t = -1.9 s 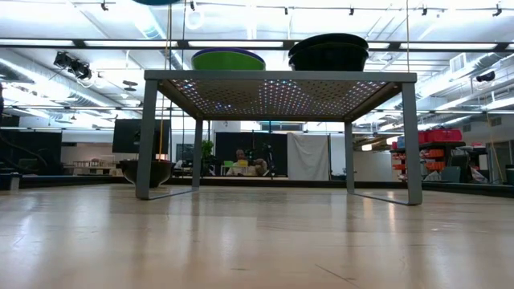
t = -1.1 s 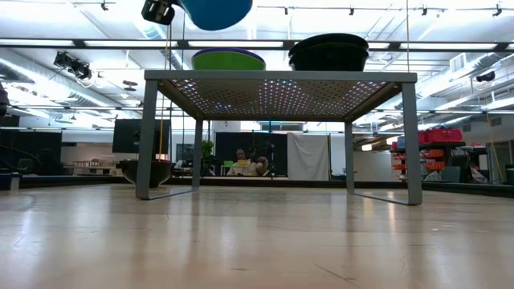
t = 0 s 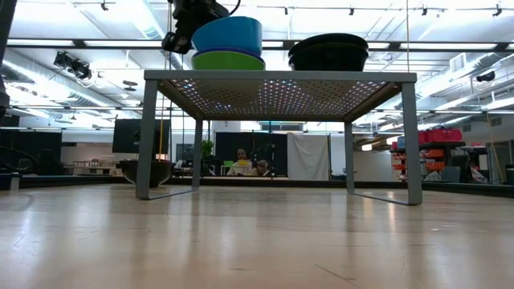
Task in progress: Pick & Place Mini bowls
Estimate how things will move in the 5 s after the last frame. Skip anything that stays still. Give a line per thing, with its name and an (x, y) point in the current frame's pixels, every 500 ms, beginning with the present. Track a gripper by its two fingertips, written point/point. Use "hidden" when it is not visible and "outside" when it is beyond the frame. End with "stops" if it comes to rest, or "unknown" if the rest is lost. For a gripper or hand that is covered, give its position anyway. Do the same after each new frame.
light blue bowl: (227, 38) (225, 37) (226, 41) (227, 48) (228, 54) stops
robot's left gripper: (207, 54)/(207, 54) (205, 53)/(205, 53) (206, 57)/(206, 57) (208, 63)/(208, 62) (208, 64)/(210, 61) (207, 61)/(211, 55) (206, 65)/(212, 56) (204, 50)/(211, 35) (241, 30)/(240, 23) (245, 47)/(245, 46) (230, 40)/(230, 39)

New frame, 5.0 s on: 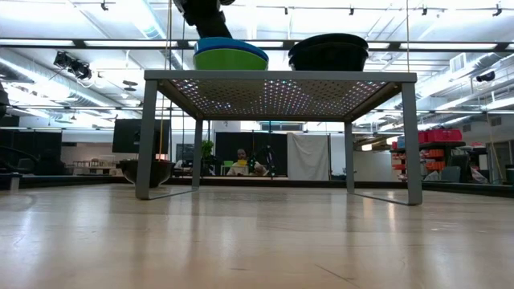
robot's left gripper: (230, 40)/(230, 39) (213, 50)/(213, 50) (211, 57)/(211, 57) (207, 59)/(207, 58) (200, 35)/(200, 35) (164, 50)/(164, 50) (136, 91)/(136, 91) (129, 111)/(130, 108) (130, 125)/(127, 121) (132, 139)/(129, 137) (135, 152)/(131, 152)

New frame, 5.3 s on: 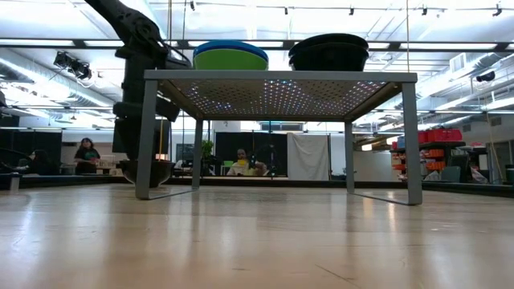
black bowl: (147, 173) (147, 173) (142, 172) (137, 172) (135, 170) (136, 161) (153, 127) (182, 79) (216, 35) (248, 6) hidden
robot's left gripper: (135, 158)/(132, 159) (133, 170)/(129, 172) (132, 171)/(130, 172) (131, 171)/(131, 171) (129, 169)/(129, 169) (132, 156)/(132, 156) (144, 125)/(144, 125) (176, 74)/(176, 74) (202, 35)/(202, 35) outside outside

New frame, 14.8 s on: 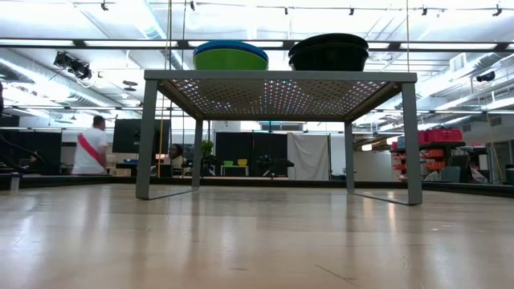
black bowl: hidden hidden hidden hidden hidden hidden hidden (330, 2) (331, 10) (332, 17) (332, 19)
robot's right gripper: outside outside outside outside outside outside outside outside (348, 2)/(347, 2) (352, 25)/(352, 25) (357, 26)/(356, 26)

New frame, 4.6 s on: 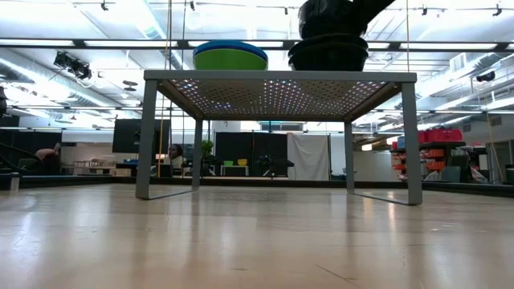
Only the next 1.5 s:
robot's right gripper: (353, 31)/(353, 31) (359, 23)/(359, 22) (361, 28)/(360, 28) (365, 41)/(364, 41)

